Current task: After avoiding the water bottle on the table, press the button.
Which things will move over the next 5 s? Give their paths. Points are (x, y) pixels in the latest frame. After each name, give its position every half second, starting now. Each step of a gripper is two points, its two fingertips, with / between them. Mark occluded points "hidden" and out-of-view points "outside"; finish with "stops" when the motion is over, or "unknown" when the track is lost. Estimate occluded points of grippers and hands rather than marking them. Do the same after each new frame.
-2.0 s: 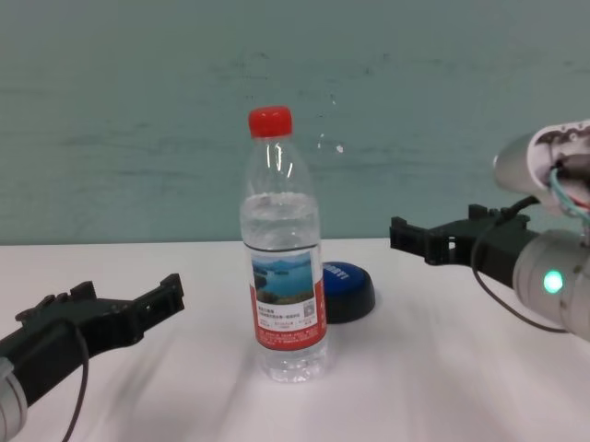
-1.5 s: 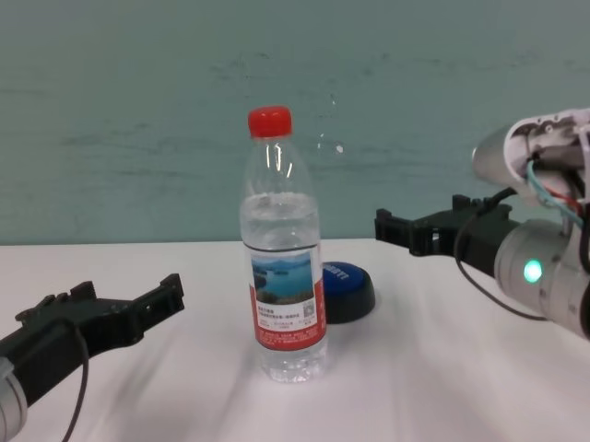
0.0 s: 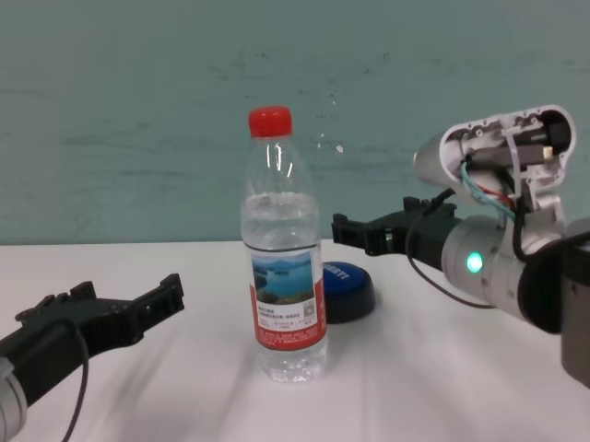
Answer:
robot's right gripper: (331, 210)/(398, 197) (321, 219)/(386, 204) (314, 225)/(378, 208) (311, 234)/(374, 215) (311, 242)/(373, 221) (312, 250)/(374, 228) (314, 260)/(376, 238) (318, 249)/(380, 228) (332, 225)/(396, 208) (353, 217)/(418, 202) (370, 213)/(437, 199)

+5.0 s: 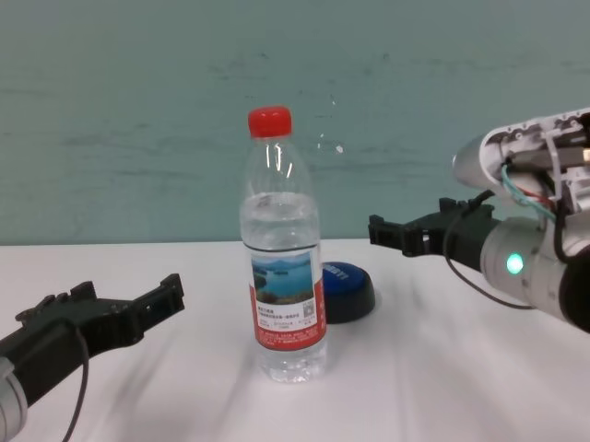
robot's right gripper: (370, 213)/(437, 199) (388, 210)/(456, 199) (404, 211)/(474, 201) (417, 212)/(488, 203) (431, 213)/(503, 205) (449, 215)/(523, 208) (467, 217)/(543, 212) (484, 221)/(562, 217) (491, 231)/(569, 227) (492, 240)/(572, 235) (493, 241)/(572, 236)

